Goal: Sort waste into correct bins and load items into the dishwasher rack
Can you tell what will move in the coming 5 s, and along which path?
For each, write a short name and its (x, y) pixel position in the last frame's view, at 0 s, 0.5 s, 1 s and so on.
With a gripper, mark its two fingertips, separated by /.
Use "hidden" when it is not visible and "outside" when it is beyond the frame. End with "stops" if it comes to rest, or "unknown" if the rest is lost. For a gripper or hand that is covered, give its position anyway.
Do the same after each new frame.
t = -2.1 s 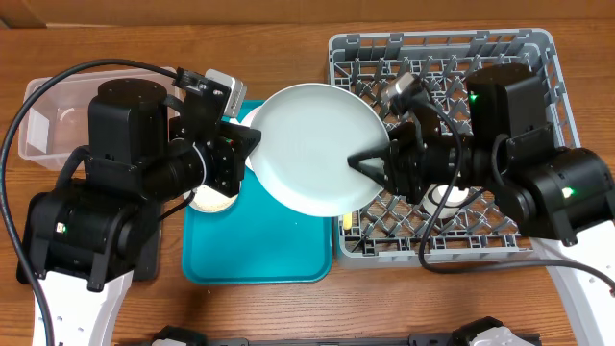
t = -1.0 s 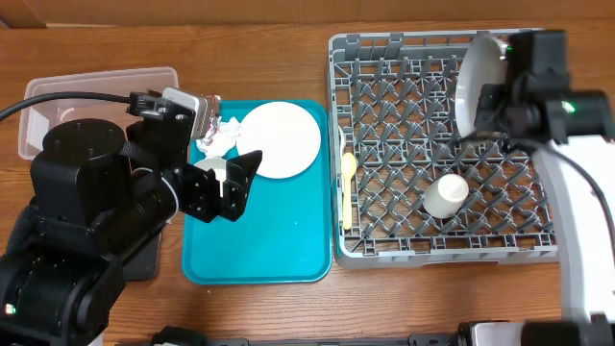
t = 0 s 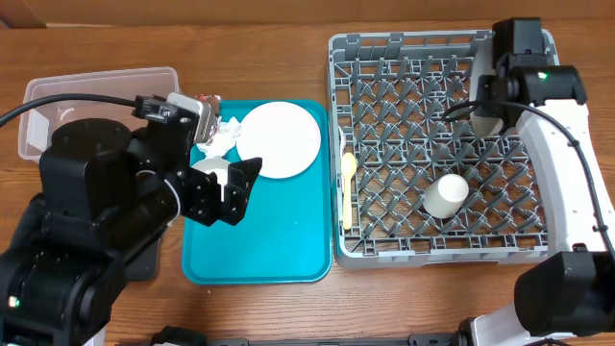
grey plate: (489, 86) (486, 92) (480, 116) (492, 113) stops
pink plate: (279, 139) (279, 139) (279, 139) (279, 139) (279, 139) (279, 139) (278, 140) (277, 139) (276, 132) (275, 125) (302, 125)
robot's left gripper: (197, 140)/(258, 162) (202, 137)/(262, 158) (212, 139)/(269, 162) (230, 160)/(280, 157) (256, 177)/(287, 163) (258, 185)/(278, 156) (259, 188)/(269, 172) (254, 175)/(255, 175) (248, 166)/(248, 166) (230, 148)/(230, 148) (241, 132)/(241, 132)
robot's right gripper: (506, 101)/(511, 101) (503, 107)/(508, 107) (487, 101)/(517, 105) (469, 104)/(509, 109) (457, 115)/(493, 120) (456, 119)/(492, 124) (456, 121)/(492, 126) (456, 123)/(492, 128) (456, 123)/(492, 129) (441, 129)/(473, 131) (374, 145)/(394, 130)

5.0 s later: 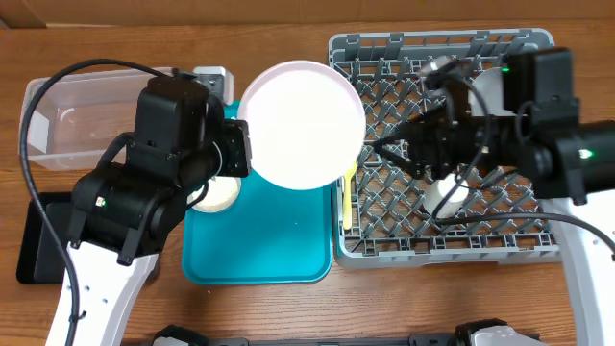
pink plate: (302, 125) (368, 106) (435, 88) (473, 85) (468, 106) (466, 114) stops
white bowl: (211, 185) (211, 185) (211, 185) (211, 185) (211, 185) (211, 185) (211, 185) (211, 185) (210, 185) (209, 185) (173, 193)
white rice: (212, 190) (212, 190) (212, 190) (212, 190) (212, 190) (212, 190) (212, 190) (212, 190) (211, 190) (209, 190) (174, 201)
robot's left gripper: (241, 132)/(241, 132) (258, 135)/(258, 135) (215, 128)/(266, 134) (203, 131)/(259, 137) (201, 134)/(260, 141) (196, 145)/(258, 152) (161, 188)/(224, 179) (225, 185)/(258, 182) (237, 190)/(255, 190) (233, 186)/(237, 186) (227, 192)/(228, 192)
robot's right gripper: (374, 145)/(394, 130) (355, 136)/(360, 133) (432, 108)/(435, 108) (513, 91)/(517, 92) (489, 108)/(501, 108) (474, 95)/(524, 97) (423, 103)/(474, 105) (418, 107)/(465, 111) (421, 114)/(468, 119) (422, 117)/(469, 122) (422, 118)/(468, 124)

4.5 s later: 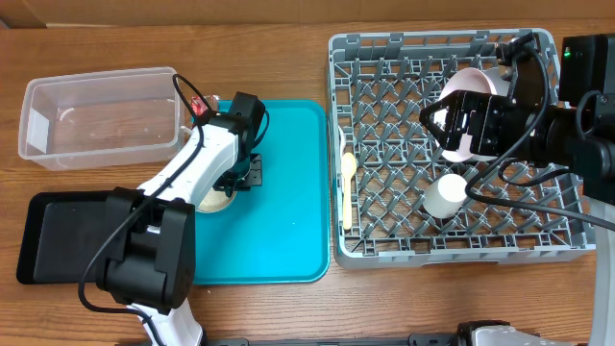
white bowl: (209, 185) (173, 193) (138, 201) (111, 209) (96, 218) (104, 210) (109, 214) (108, 217) stops
white rice: (209, 190) (174, 201) (139, 211) (115, 225) (108, 245) (117, 248) stops
robot's left gripper: (233, 186)/(237, 186) (227, 192)/(228, 192) (177, 180)/(177, 180) (122, 197)/(122, 197) (109, 212)/(109, 212) (118, 208)/(118, 208) (123, 213)/(123, 213) (109, 220)/(109, 220) (119, 218)/(119, 218) stops
robot's right gripper: (422, 117)/(469, 122) (422, 118)/(468, 124) (423, 119)/(469, 125) (423, 119)/(469, 125) (423, 121)/(469, 127) (423, 122)/(469, 128) (426, 126)/(473, 132) stops

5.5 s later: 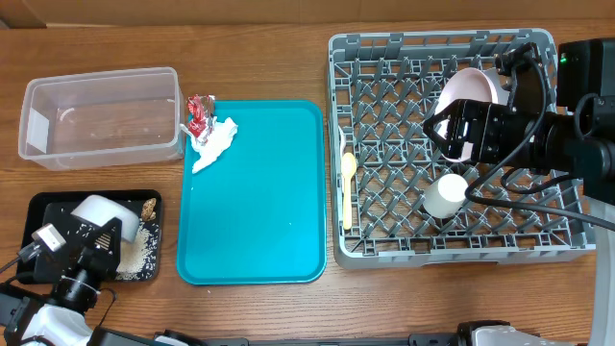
white bowl: (105, 218) (131, 177) (245, 137) (332, 113) (365, 113) (378, 113) (376, 115) stops
robot's left gripper: (118, 220)/(118, 220) (146, 190)/(146, 190) (262, 169)/(262, 169) (354, 118)/(354, 118) (371, 118)/(371, 118) (380, 126)/(380, 126) (379, 126)/(379, 127) (369, 124)/(372, 127) (351, 116)/(364, 128) (351, 117)/(363, 126) (359, 123)/(375, 132)
robot's right gripper: (426, 128)/(473, 134) (424, 121)/(468, 127) (469, 74)/(514, 95) (512, 78)/(547, 105) (540, 92)/(553, 102) (539, 94)/(553, 106) (538, 97)/(552, 109) stops

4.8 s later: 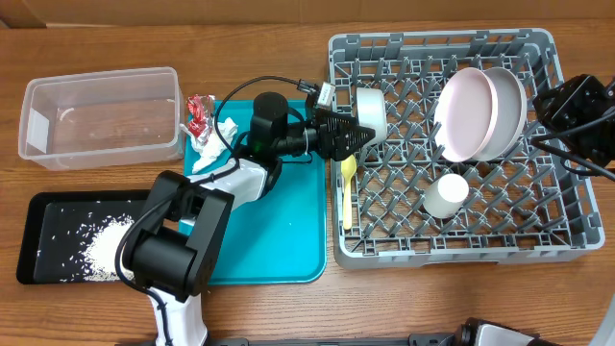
white bowl: (371, 116) (372, 114) (368, 124) (363, 127) stops
robot's left gripper: (357, 122)/(375, 133) (371, 130)/(372, 131) (367, 124)/(376, 129) (354, 136)/(378, 142) (281, 148)/(322, 151) (165, 170)/(222, 162) (153, 191)/(208, 175) (200, 155)/(241, 152) (215, 157)/(243, 155) (230, 165)/(231, 165) (218, 124)/(241, 124)
robot's right gripper: (537, 100)/(551, 112) (537, 100)/(551, 113) (537, 100)/(551, 113) (537, 100)/(553, 113) (535, 97)/(557, 116) (523, 89)/(568, 128) (523, 89)/(568, 128) (522, 91)/(567, 131) stops

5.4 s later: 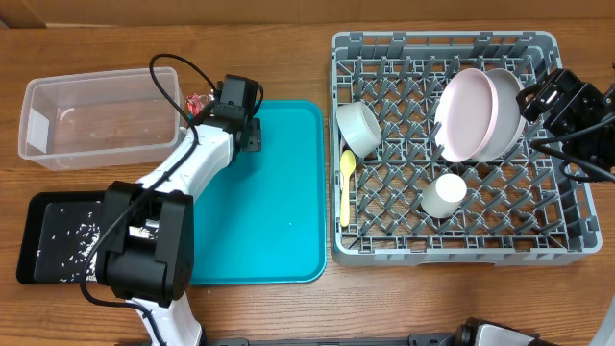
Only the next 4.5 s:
red foil wrapper: (199, 115) (199, 115) hidden hidden (227, 137) (227, 140) (226, 146) hidden (155, 119) (155, 118)
robot's left gripper: (212, 135)/(244, 134) (229, 148)/(229, 148) (209, 113)/(209, 113) (135, 111)/(165, 102) (205, 118)/(238, 121) (214, 133)/(232, 134) (229, 138)/(229, 138) (145, 103)/(148, 102) (122, 114)/(162, 105) (62, 197)/(141, 181)
robot's right gripper: (520, 96)/(565, 136) (520, 97)/(565, 136) (520, 97)/(564, 137) (520, 98)/(564, 137) (520, 98)/(564, 137) (520, 98)/(564, 137) (520, 97)/(564, 137) (519, 100)/(563, 140) (513, 98)/(557, 128) (497, 142)/(550, 148)

